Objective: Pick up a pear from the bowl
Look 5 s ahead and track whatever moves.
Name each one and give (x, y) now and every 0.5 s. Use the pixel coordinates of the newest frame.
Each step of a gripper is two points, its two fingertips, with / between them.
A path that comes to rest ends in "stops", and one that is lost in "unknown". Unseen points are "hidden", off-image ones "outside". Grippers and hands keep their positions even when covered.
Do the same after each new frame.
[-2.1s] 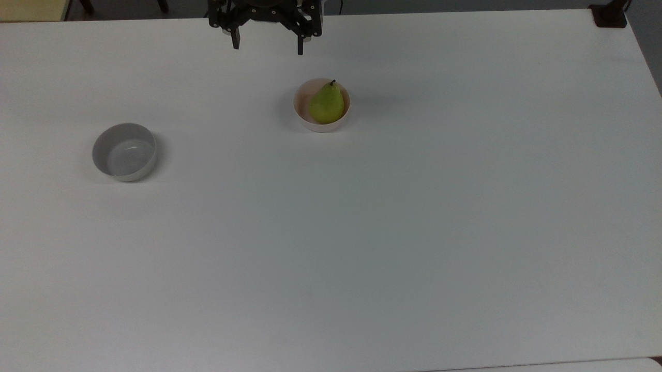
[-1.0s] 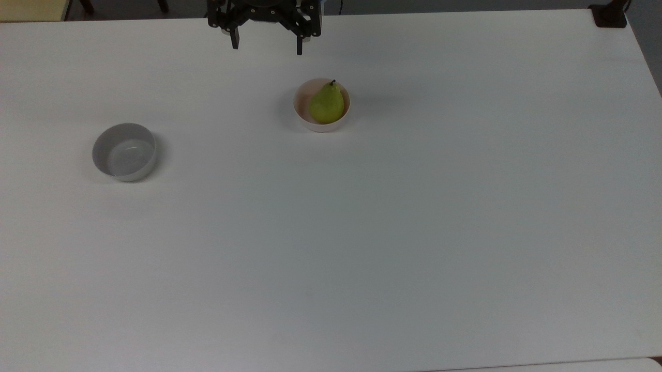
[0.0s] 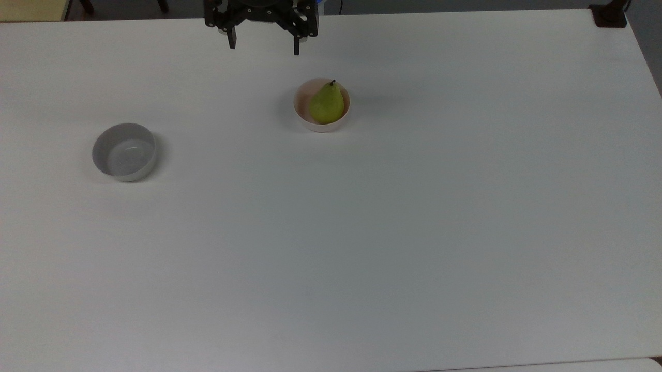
gripper: (236, 45)/(294, 50) (236, 45)/(294, 50) (236, 44)/(293, 50) (246, 31)/(301, 35) (290, 62)/(337, 56) (310, 84)/(351, 72) (314, 97)/(353, 84) (313, 105)/(348, 93) (316, 105)/(343, 96) stops

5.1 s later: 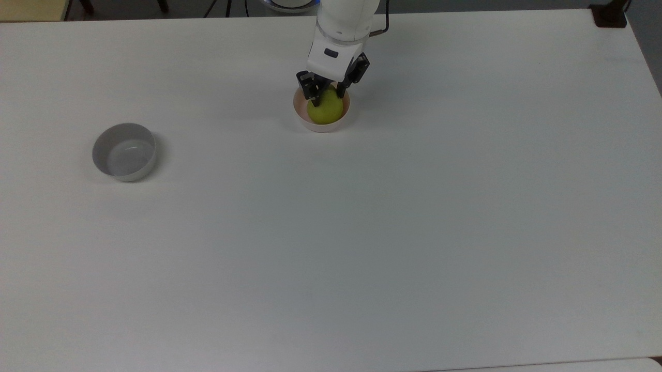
green pear: (325, 104) (323, 102) (315, 99) (302, 102) (266, 141) (242, 181) (236, 200) stops
gripper: (318, 104)/(340, 96) (316, 99)/(338, 92) (313, 89)/(336, 83) (292, 96)/(319, 90) (253, 132)/(281, 130) (229, 176)/(257, 176) (224, 192)/(251, 193) (222, 193)/(249, 194) (214, 192)/(258, 192) (223, 157)/(276, 160) (253, 72)/(309, 81)

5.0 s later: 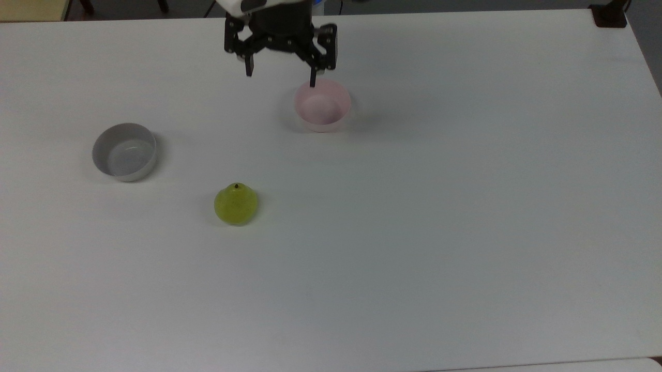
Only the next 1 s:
gripper: (252, 73)/(309, 82) (252, 54)/(308, 63) (249, 49)/(306, 58)

